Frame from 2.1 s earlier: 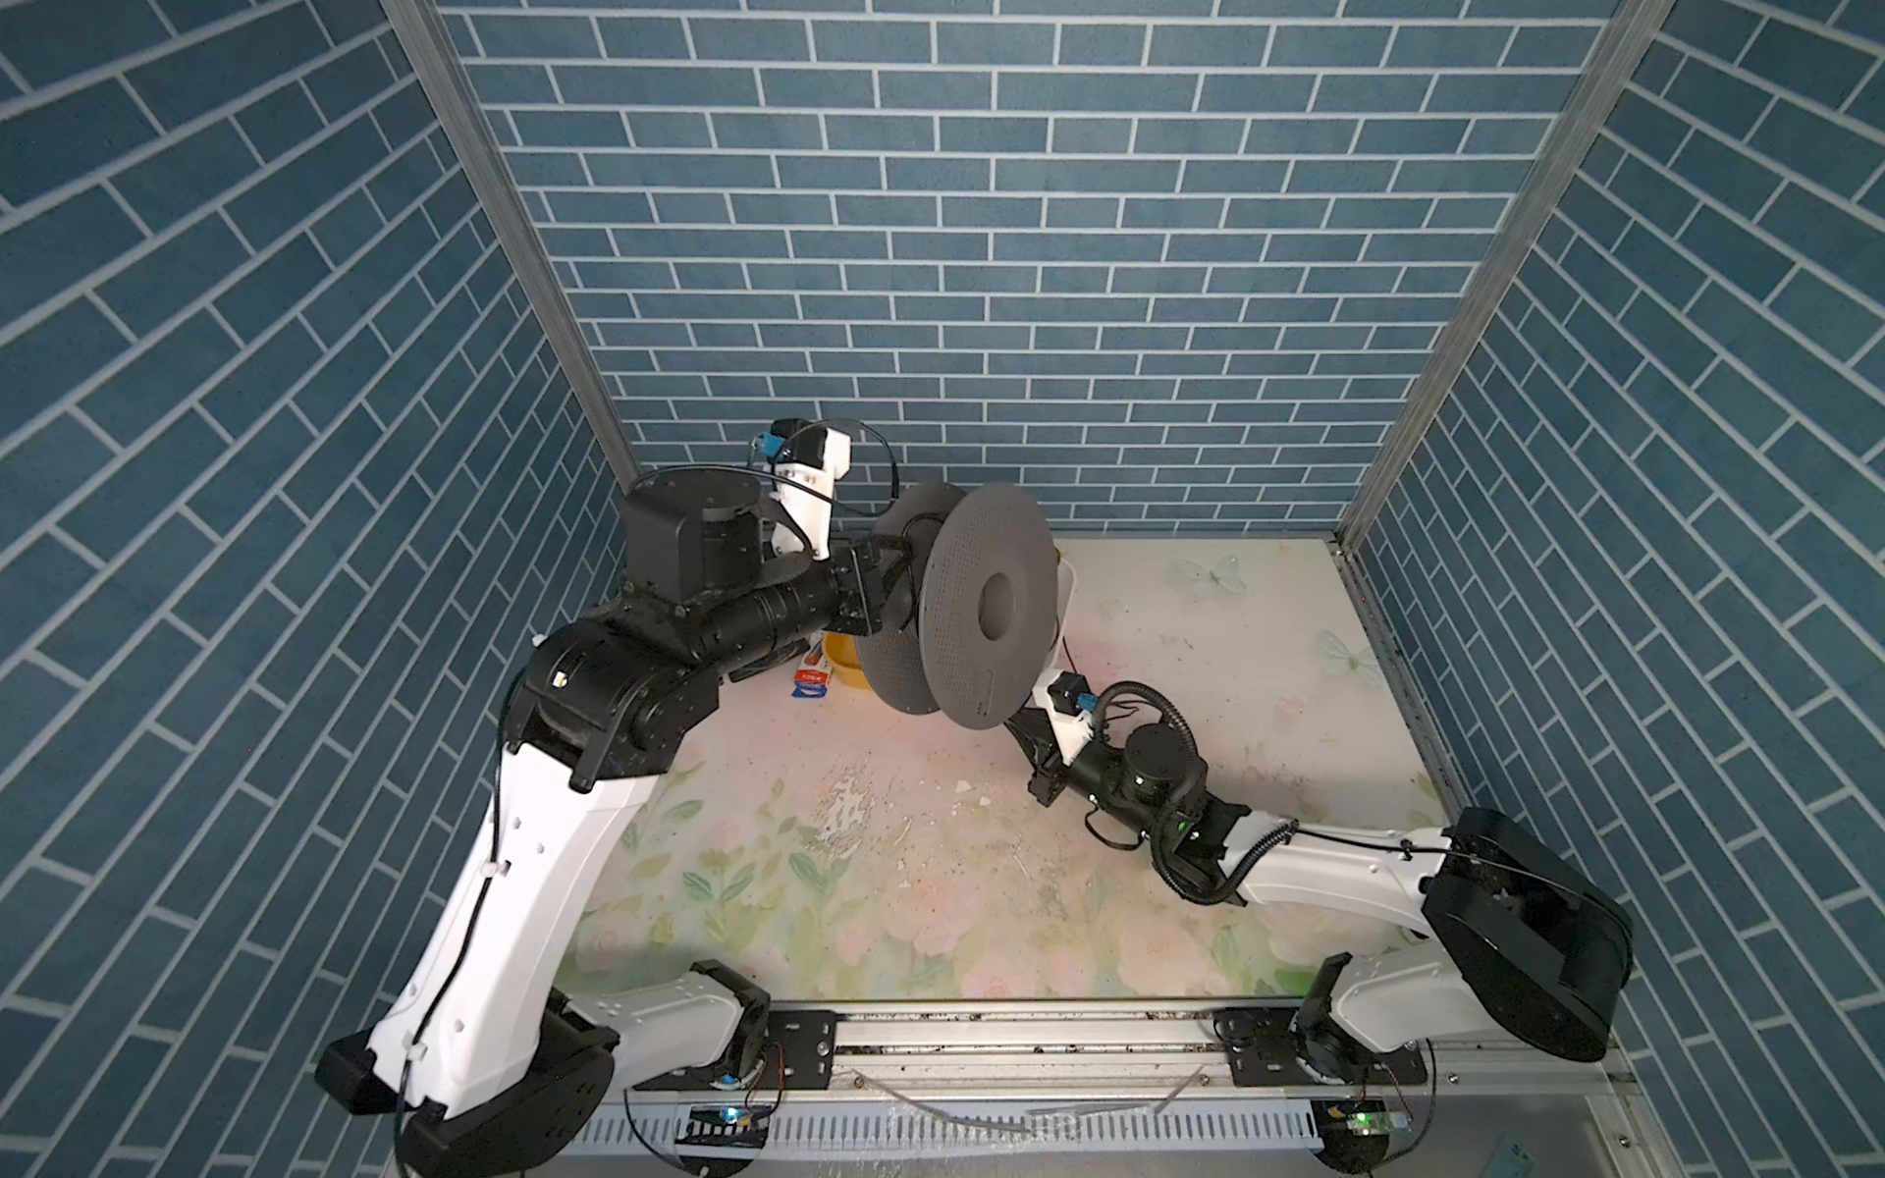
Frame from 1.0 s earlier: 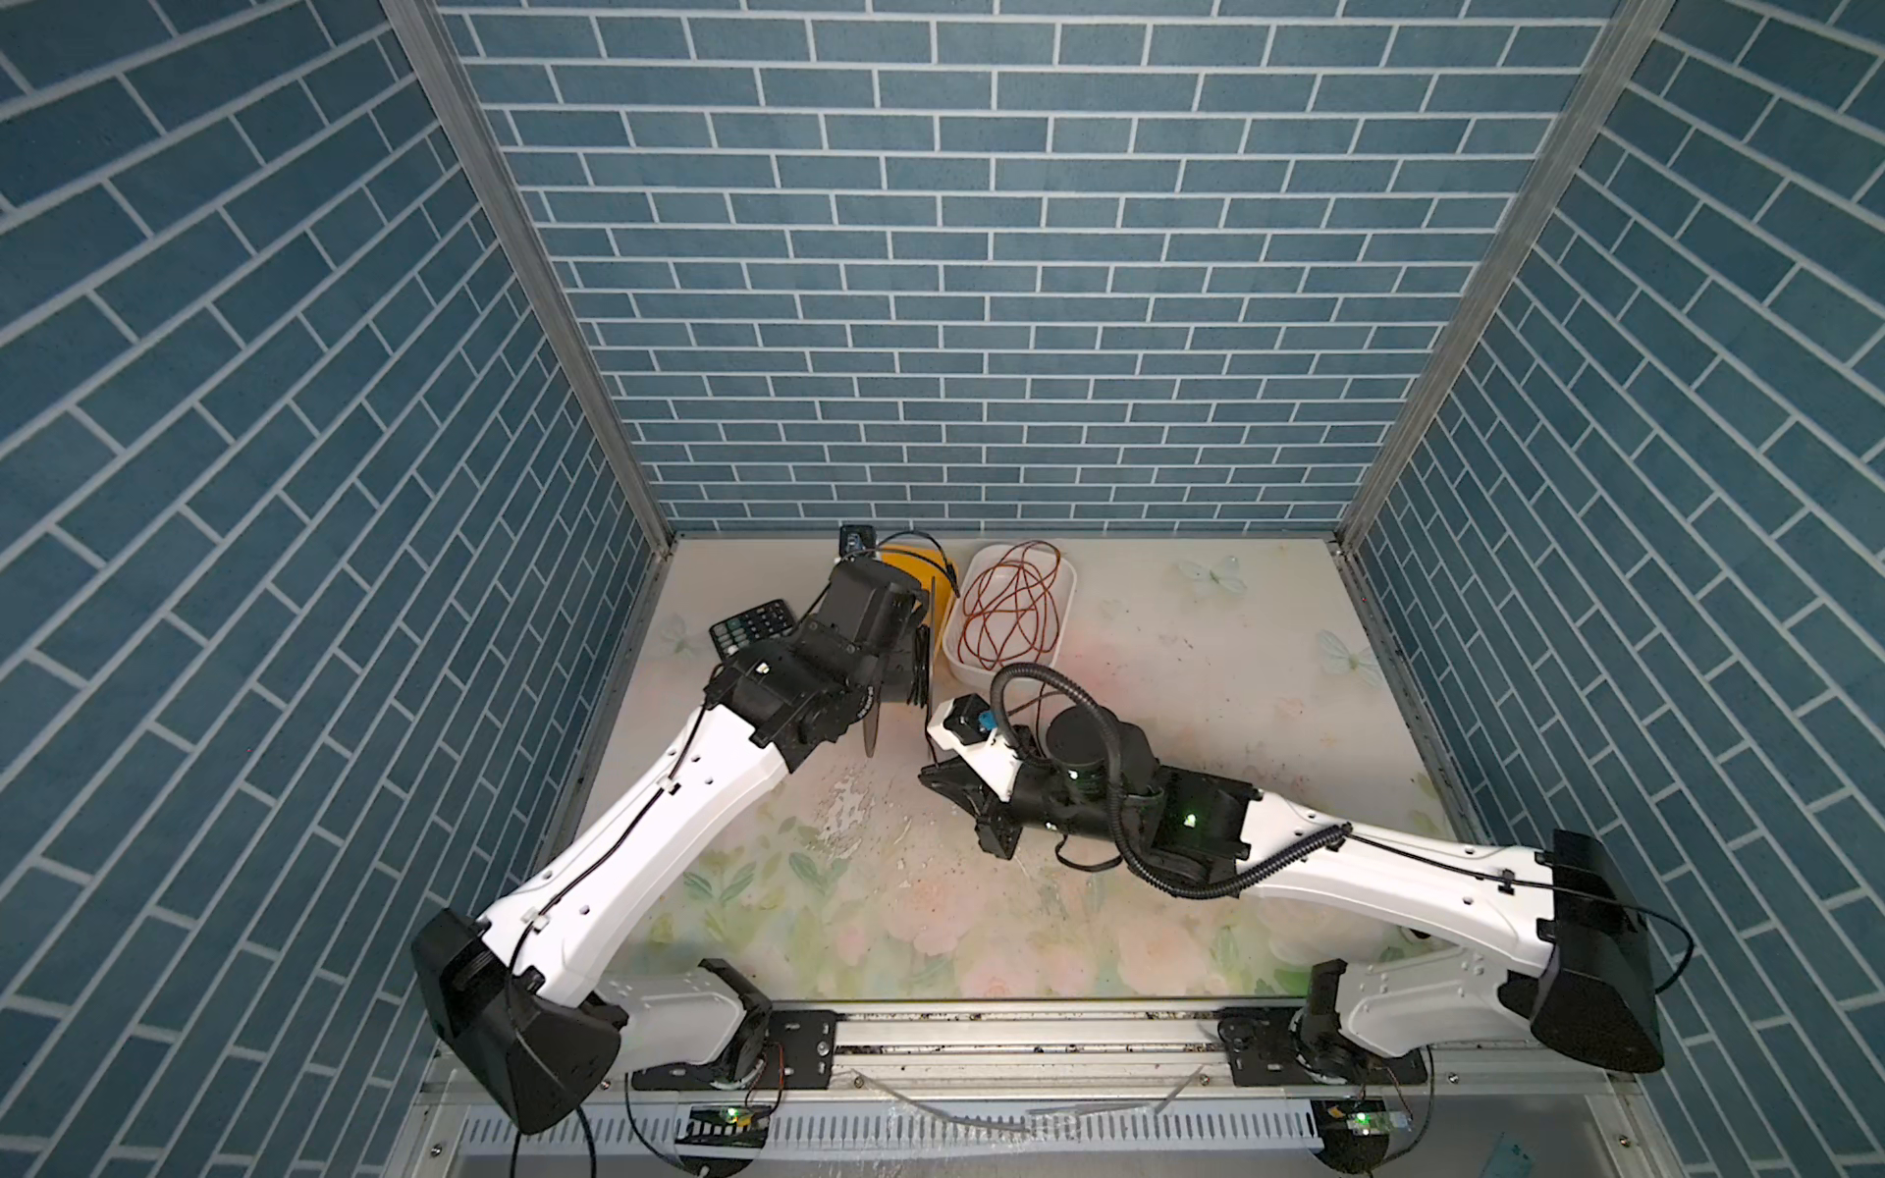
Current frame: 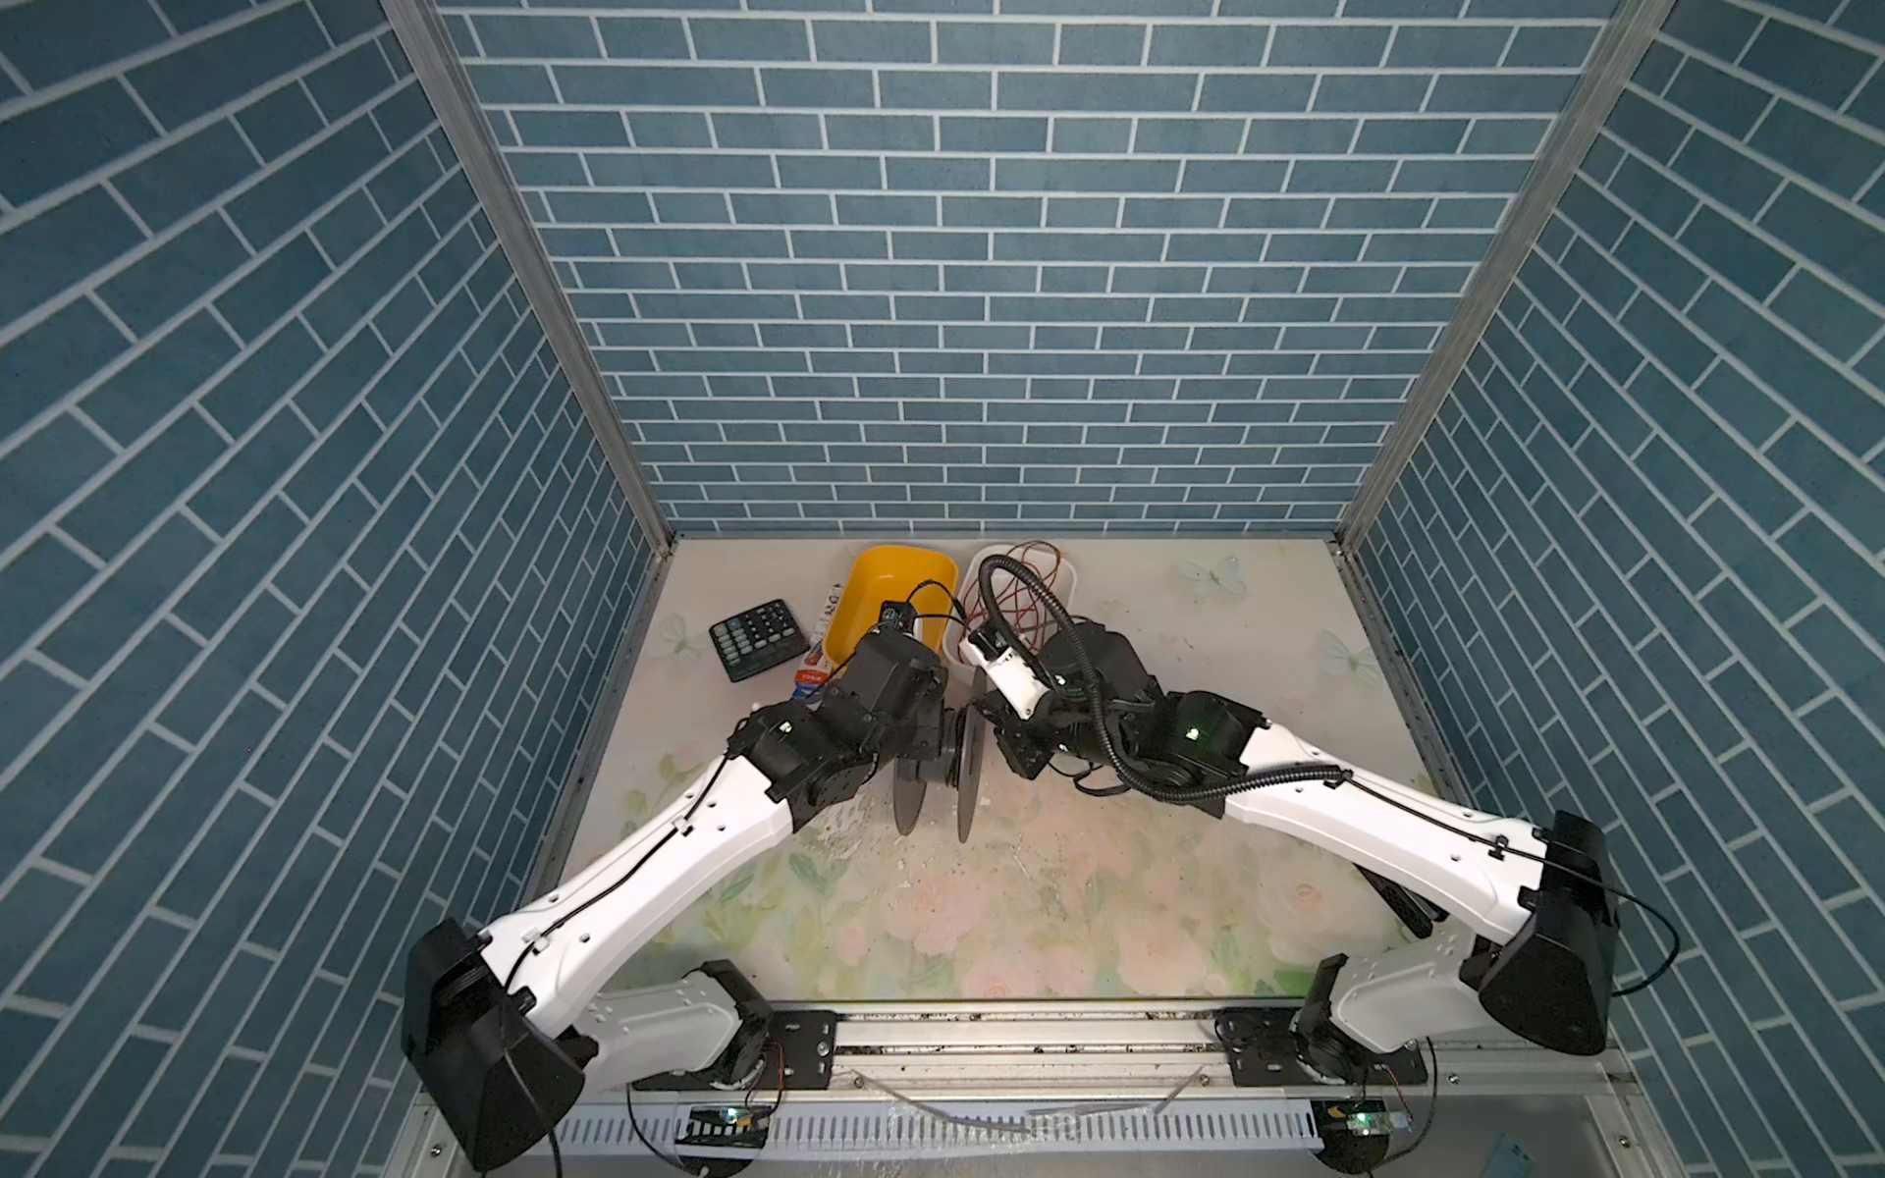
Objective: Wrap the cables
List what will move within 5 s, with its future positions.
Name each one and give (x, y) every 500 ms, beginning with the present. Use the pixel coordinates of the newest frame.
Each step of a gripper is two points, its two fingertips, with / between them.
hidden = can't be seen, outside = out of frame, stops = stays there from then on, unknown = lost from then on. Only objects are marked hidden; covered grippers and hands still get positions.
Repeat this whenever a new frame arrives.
dark gray spool: (937, 757) (944, 769) (964, 714) (973, 666) (970, 653) (964, 639) (966, 636) (958, 630) (940, 626) (901, 656) (892, 719)
thin black cable: (990, 748) (1026, 750) (1022, 703) (992, 676) (985, 667) (977, 656) (975, 653) (966, 648) (945, 652) (905, 688) (901, 723)
robot's left gripper: (916, 702)/(921, 703) (921, 716)/(926, 717) (937, 649)/(943, 650) (942, 604)/(948, 605) (927, 599)/(932, 601) (917, 584)/(923, 585) (919, 580)/(925, 581) (917, 579)/(923, 580) (908, 570)/(914, 571) (873, 606)/(879, 607) (871, 666)/(876, 667)
robot's right gripper: (981, 702)/(983, 700) (1016, 660)/(1024, 653) (1024, 686)/(1036, 677) (1012, 722)/(1042, 695) (1024, 763)/(1062, 722) (1019, 767)/(1053, 727) (995, 768)/(1021, 732) (982, 746)/(984, 743) (954, 810)/(955, 808) (915, 824)/(916, 822) (956, 745)/(957, 743)

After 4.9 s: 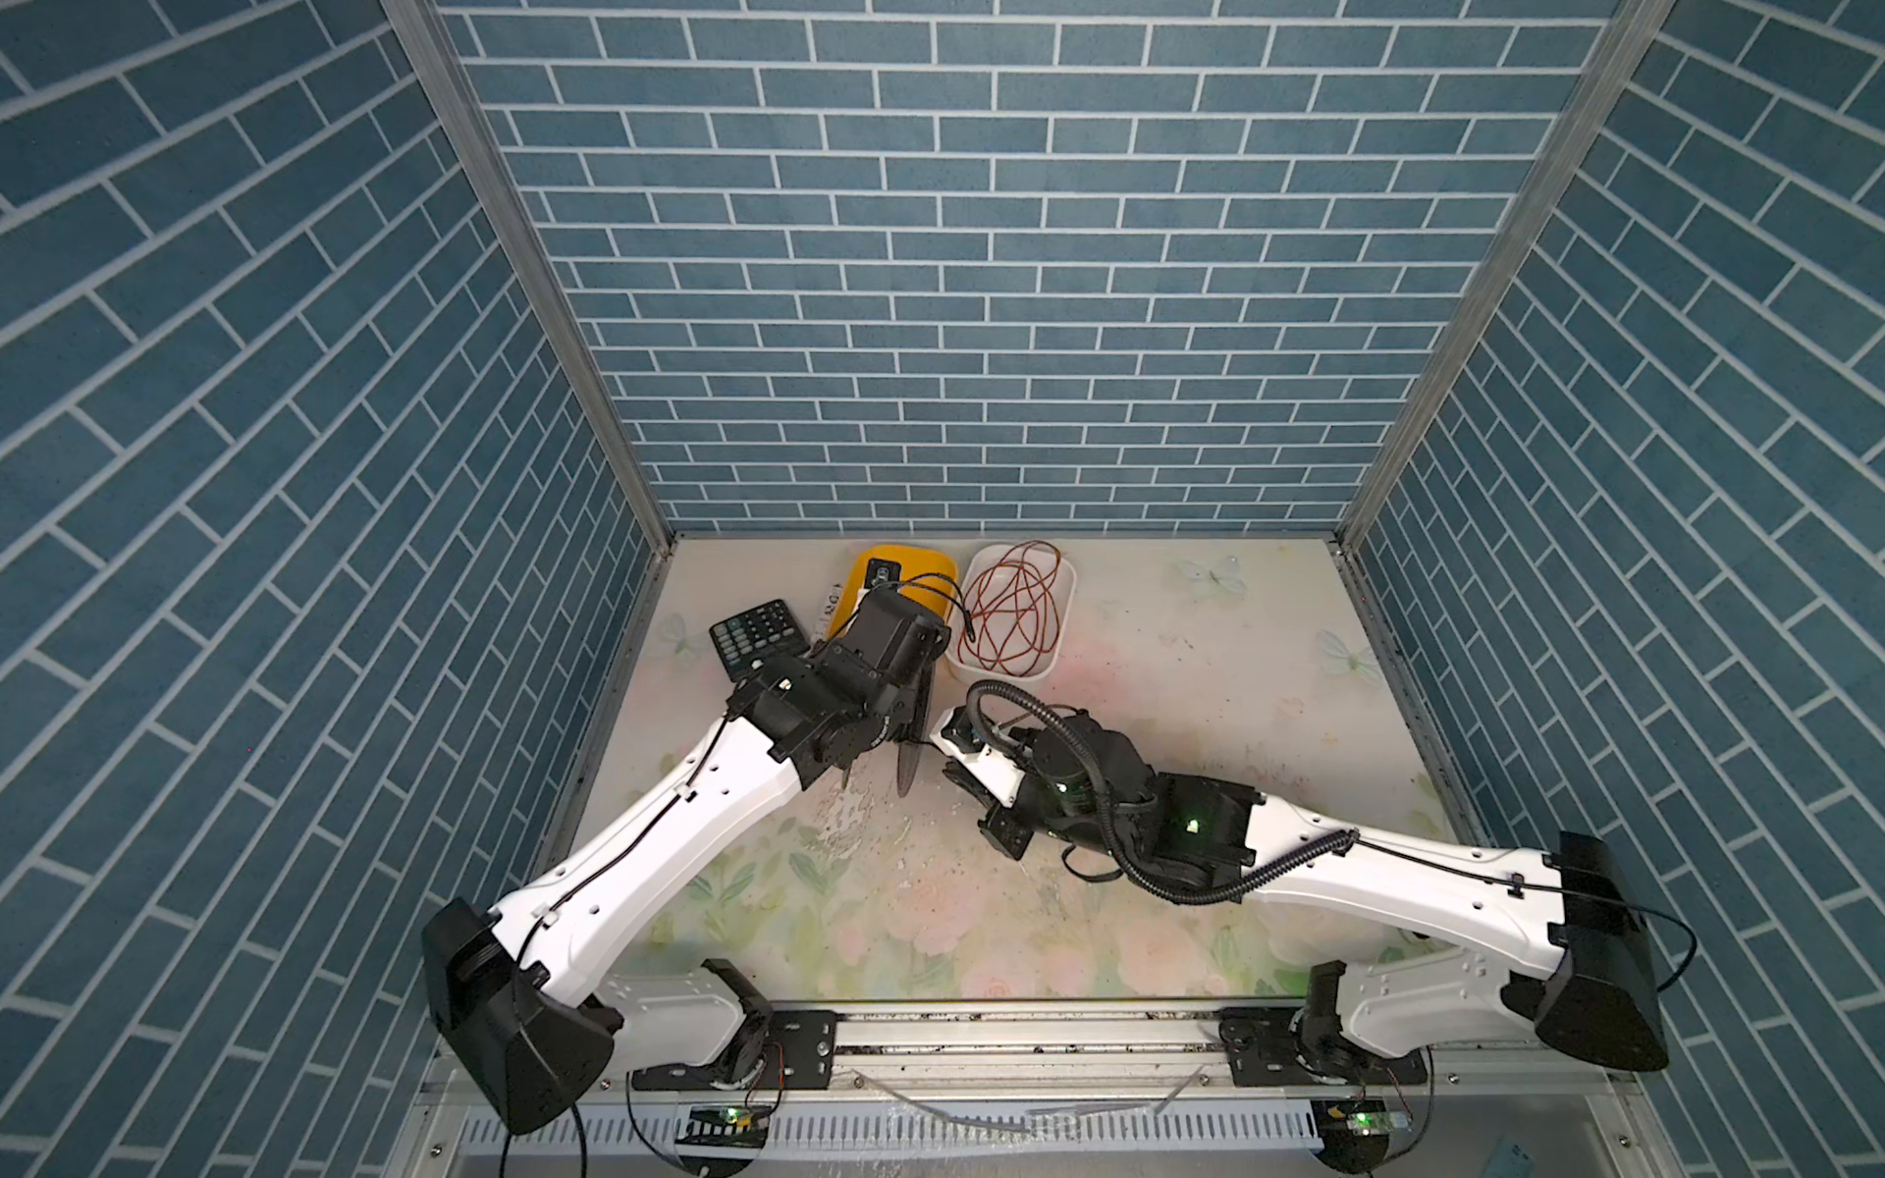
dark gray spool: (887, 713) (912, 747) (935, 756) (954, 763) (963, 748) (978, 713) (984, 701) (990, 689) (994, 655) (998, 621) (996, 609)
thin black cable: (895, 719) (921, 739) (944, 740) (966, 739) (969, 736) (984, 713) (988, 702) (993, 692) (996, 658) (998, 624) (996, 612)
robot's left gripper: (868, 657)/(874, 658) (898, 690)/(904, 692) (924, 700)/(929, 702) (939, 702)/(944, 704) (940, 686)/(944, 688) (941, 659)/(945, 659) (947, 647)/(950, 646) (949, 641)/(952, 641) (951, 612)/(953, 611) (941, 602)/(943, 600) (937, 596)/(938, 594)
robot's right gripper: (948, 769)/(950, 767) (988, 684)/(990, 682) (1005, 675)/(1007, 673) (1050, 652)/(1056, 647) (1047, 684)/(1049, 683) (1032, 708)/(1032, 707) (1041, 721)/(1042, 720) (1053, 722)/(1054, 722) (1044, 667)/(1044, 667) (1029, 625)/(1030, 626) (1021, 624)/(1021, 624)

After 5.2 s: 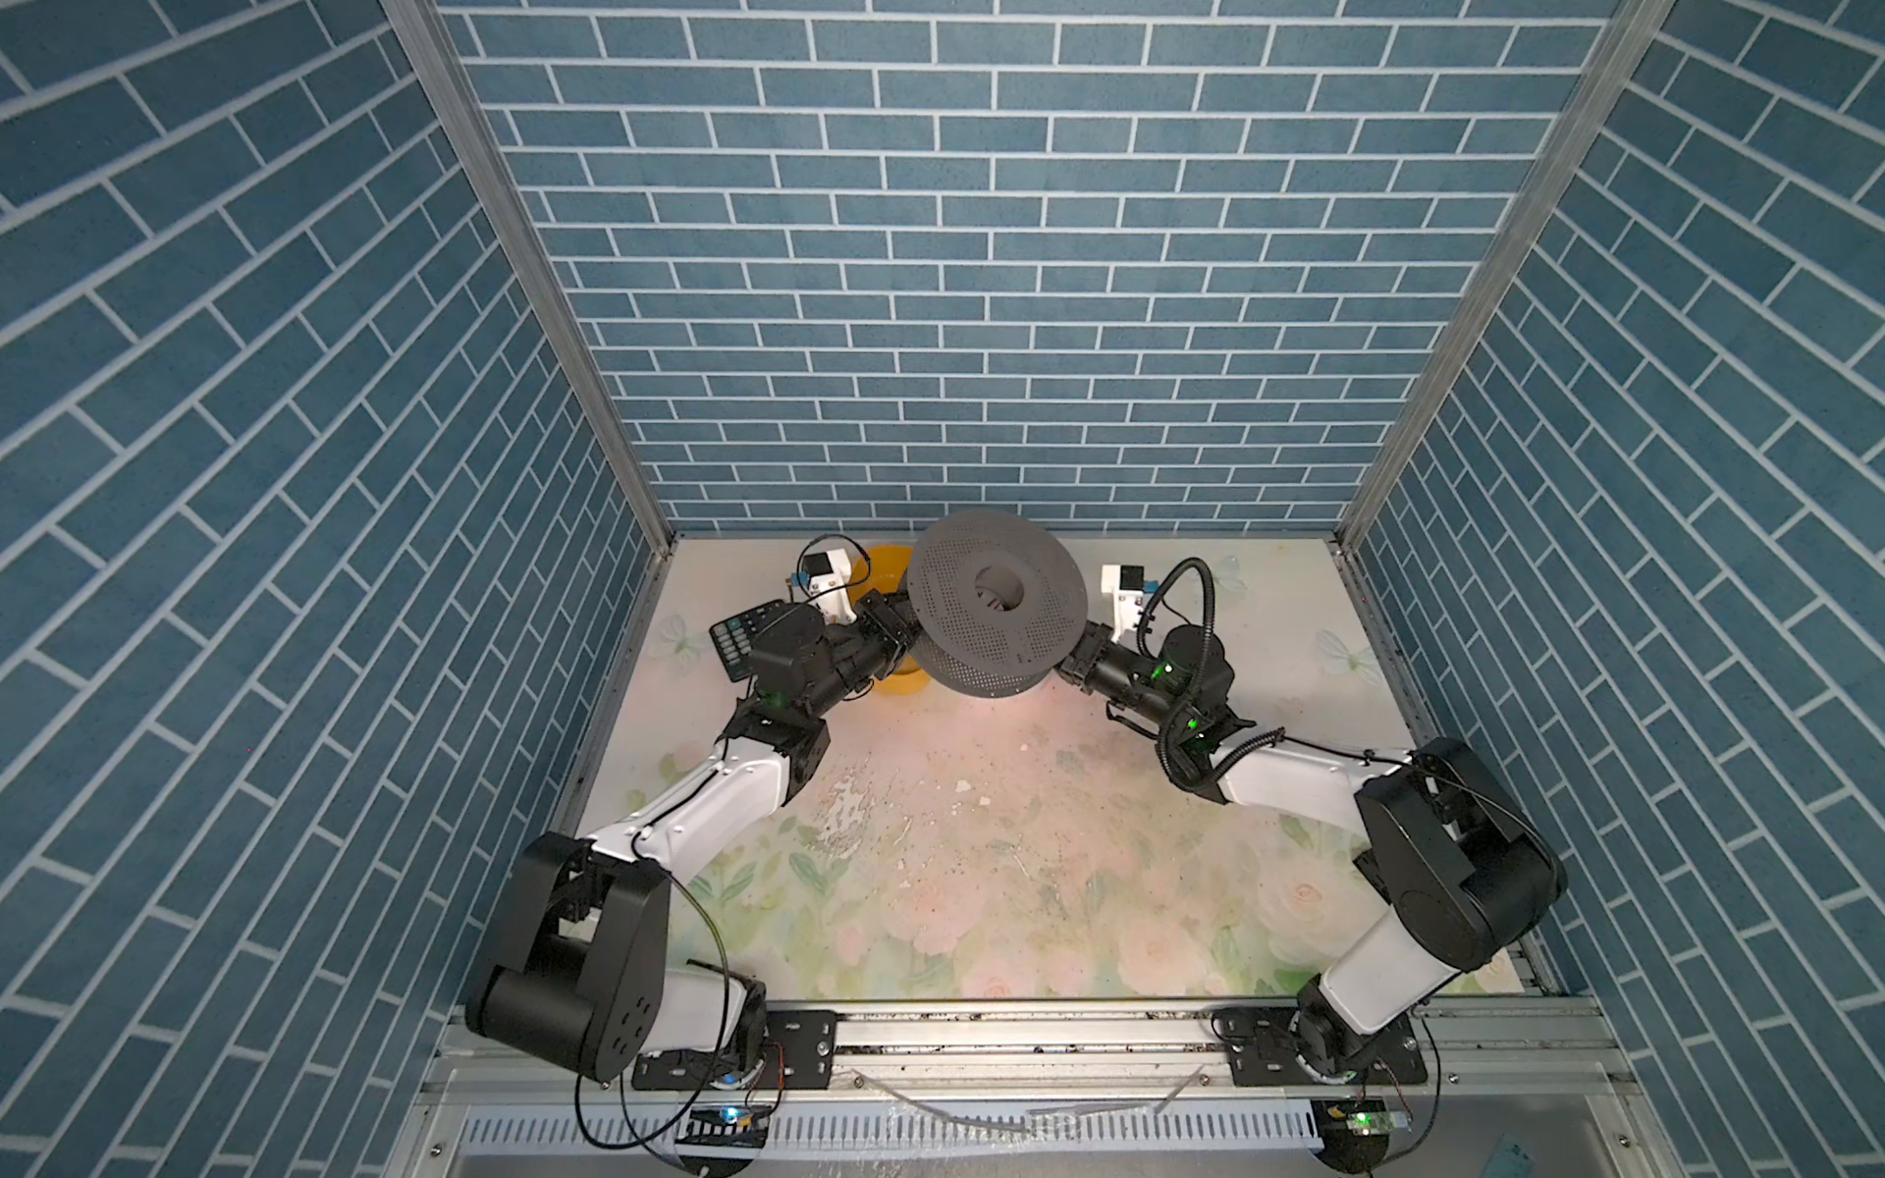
dark gray spool: (995, 604) (995, 604) (995, 602) (993, 600) (996, 604) (1000, 614) (1005, 629) (1013, 650) (1021, 663) (1028, 668) (1034, 671)
thin black cable: (995, 607) (995, 607) (995, 605) (993, 603) (996, 607) (1000, 615) (1005, 629) (1013, 650) (1021, 663) (1028, 668) (1034, 671)
robot's left gripper: (936, 595)/(938, 593) (937, 596)/(938, 593) (937, 595)/(938, 593) (933, 595)/(934, 592) (938, 600)/(939, 597) (941, 602)/(941, 599) (949, 615)/(949, 612) (957, 638)/(958, 636) (964, 649)/(965, 647) (985, 650)/(986, 648) (988, 651)/(989, 648)
robot's right gripper: (1020, 622)/(1020, 623) (1023, 626)/(1024, 627) (1020, 624)/(1021, 625) (1027, 635)/(1030, 638) (1036, 644)/(1041, 646) (1054, 650)/(1062, 651) (1096, 683)/(1114, 689) (1112, 682)/(1125, 693) (1094, 646)/(1095, 655) (1090, 640)/(1088, 646) (1091, 638)/(1090, 639)

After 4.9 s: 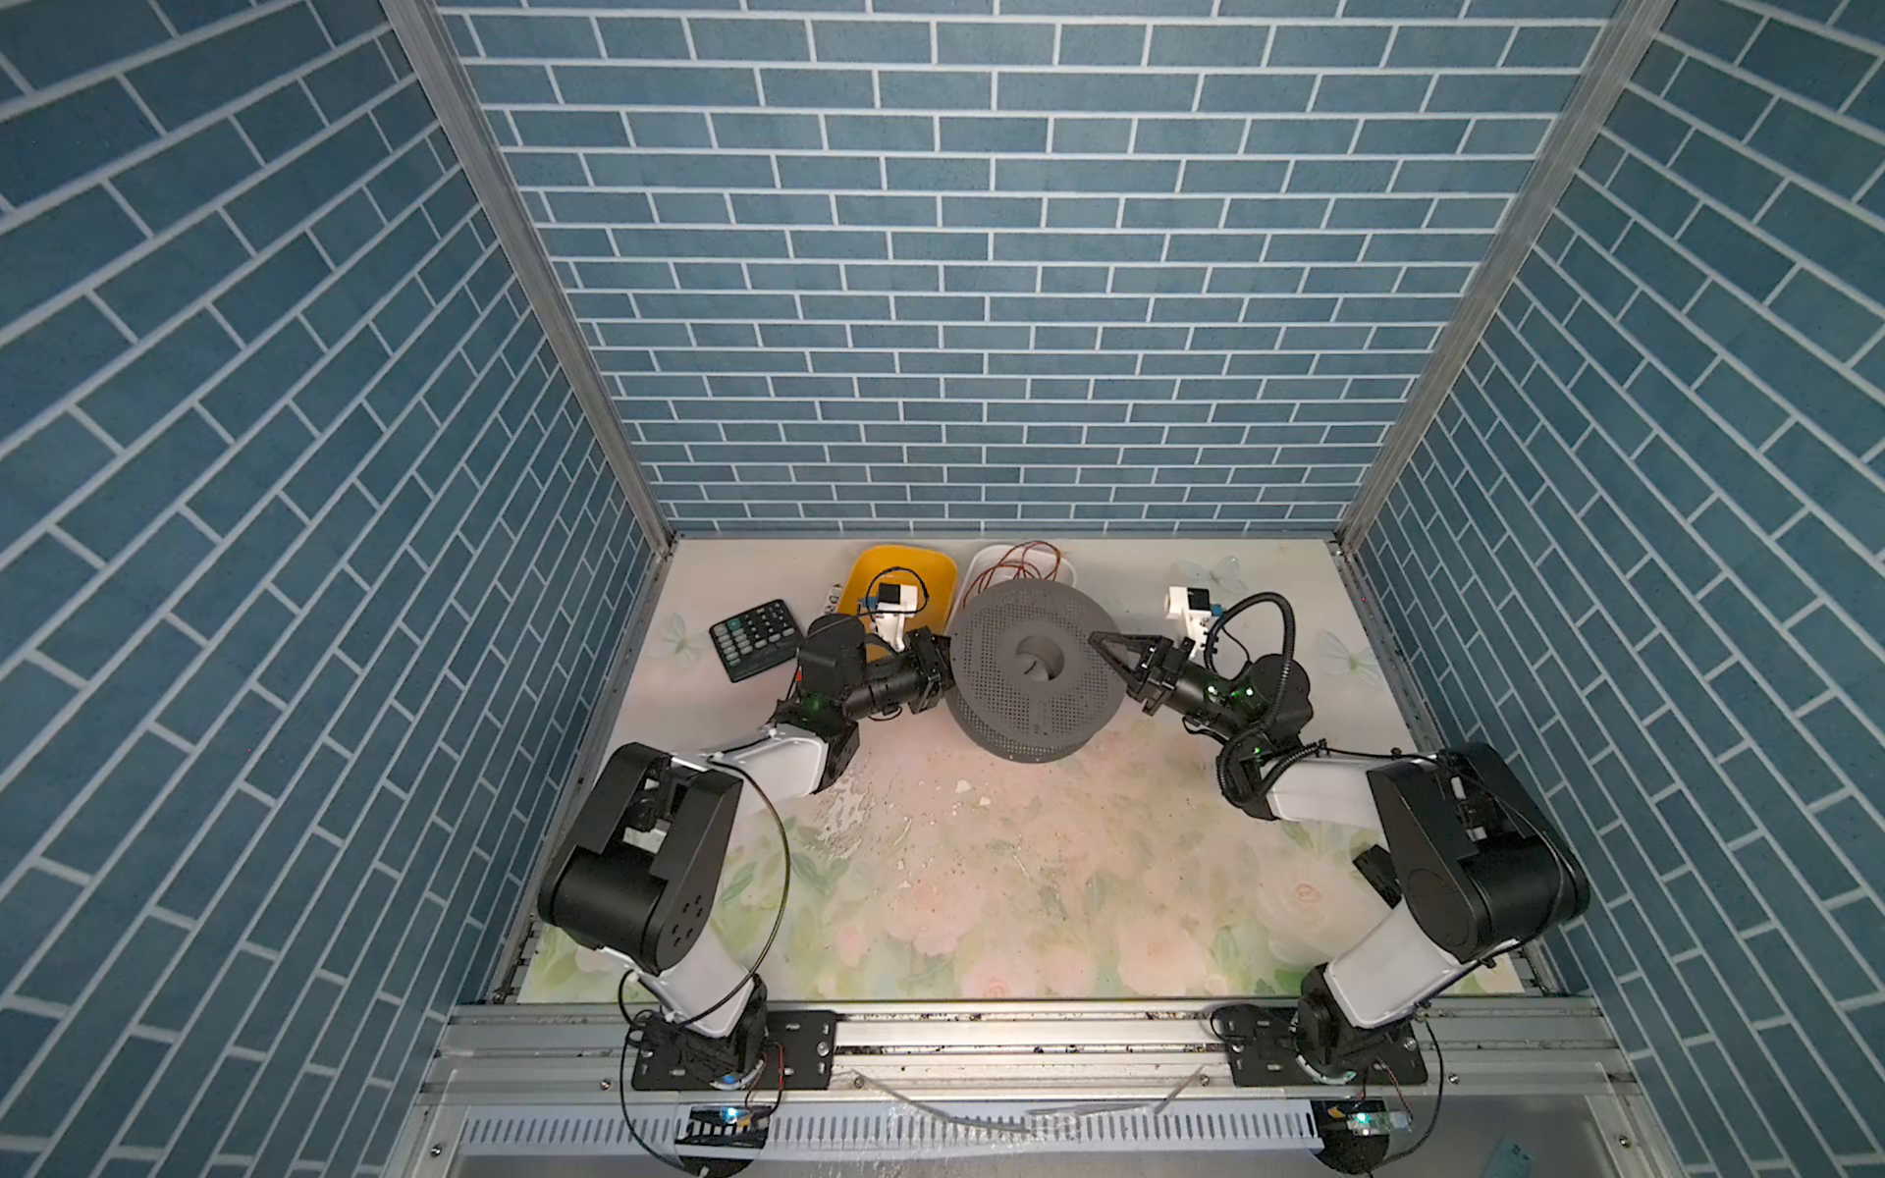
dark gray spool: (1034, 671) (1035, 671) (1037, 671) (1043, 670) (1052, 674) (1061, 707) (1062, 738) (1057, 748) stops
thin black cable: (1034, 671) (1035, 671) (1037, 671) (1043, 670) (1052, 674) (1061, 707) (1062, 738) (1057, 748) stops
robot's left gripper: (988, 651)/(989, 648) (982, 656)/(984, 652) (980, 659)/(983, 652) (975, 664)/(980, 652) (963, 674)/(971, 658) (945, 689)/(958, 671) (941, 691)/(954, 673) (937, 693)/(953, 673) stops
robot's right gripper: (1091, 639)/(1090, 640) (1091, 638)/(1090, 639) (1096, 634)/(1095, 635) (1099, 631)/(1099, 633) (1107, 632)/(1107, 634) (1112, 674)/(1112, 675) (1113, 700)/(1113, 702) (1105, 721)/(1105, 722) (1098, 720)/(1098, 722) (1097, 723)/(1097, 729) (1111, 708)/(1114, 733)

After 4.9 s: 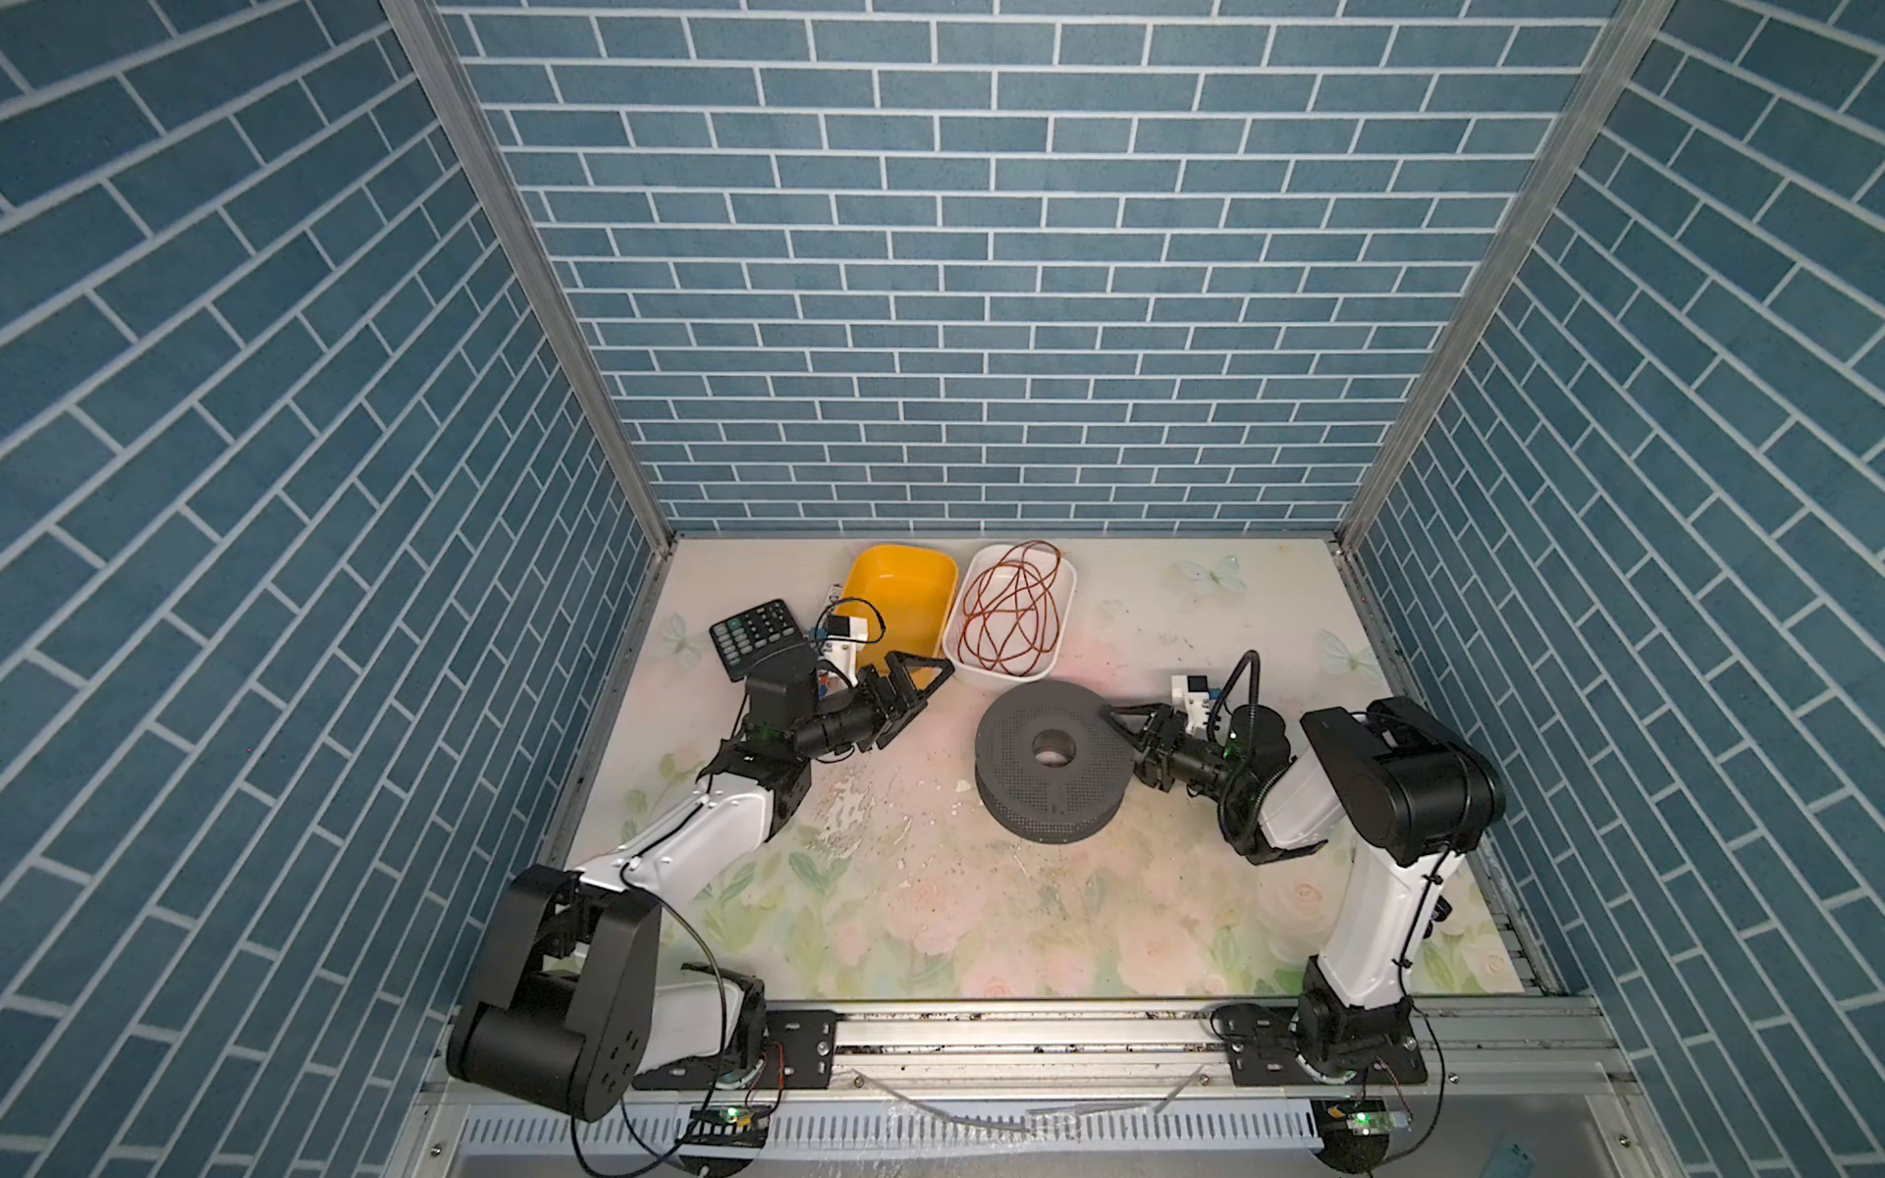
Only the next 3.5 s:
robot's left gripper: (926, 699)/(952, 668) (922, 710)/(951, 678) (908, 717)/(948, 687) (840, 660)/(907, 647) (744, 692)/(819, 695) (744, 690)/(815, 697) (736, 715)/(809, 716) (697, 721)/(772, 705)
robot's right gripper: (1104, 712)/(1107, 735) (1155, 691)/(1157, 726) (1197, 673)/(1223, 703) (1243, 677)/(1300, 697) (1276, 702)/(1351, 721) (1272, 715)/(1344, 727) (1257, 711)/(1330, 721) (1277, 698)/(1349, 715)

